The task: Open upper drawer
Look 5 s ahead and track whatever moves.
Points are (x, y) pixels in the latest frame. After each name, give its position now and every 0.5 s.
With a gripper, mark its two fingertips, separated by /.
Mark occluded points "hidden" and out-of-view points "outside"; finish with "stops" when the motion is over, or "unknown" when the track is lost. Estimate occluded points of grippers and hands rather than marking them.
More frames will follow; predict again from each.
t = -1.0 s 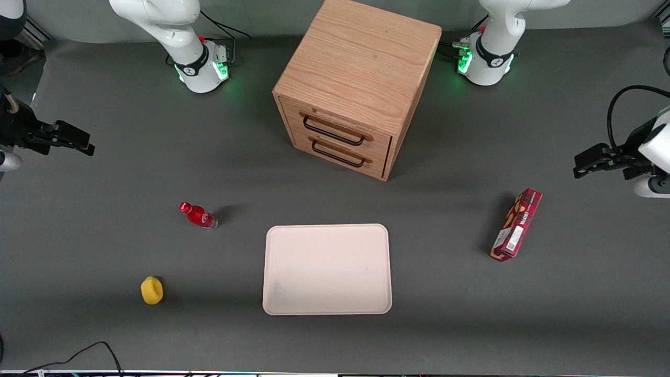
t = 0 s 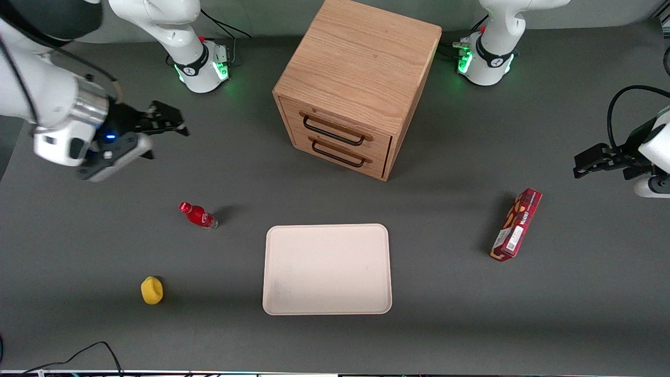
upper wooden drawer with black handle: (352, 88) (352, 88) (352, 88) (352, 88) (352, 88) (352, 88) (347, 99) (339, 116) (330, 137) (323, 152) (318, 163)
gripper: (153, 154)/(186, 133) (265, 144)/(287, 112) (301, 153)/(318, 121) (315, 163)/(328, 132) (318, 163)/(330, 132) (323, 166)/(335, 136) (320, 182)/(333, 152) (309, 199)/(322, 169) (287, 218)/(303, 188) (272, 233)/(289, 203) (262, 244)/(281, 214)

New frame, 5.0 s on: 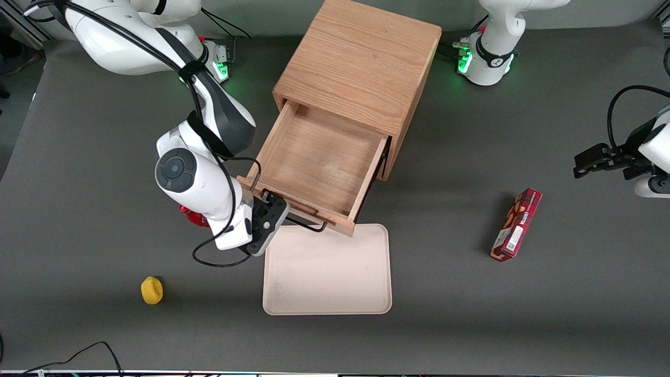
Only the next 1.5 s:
gripper: (261, 245)/(280, 215) (256, 249)/(275, 219) (239, 255)/(264, 223) (143, 215)/(175, 189)

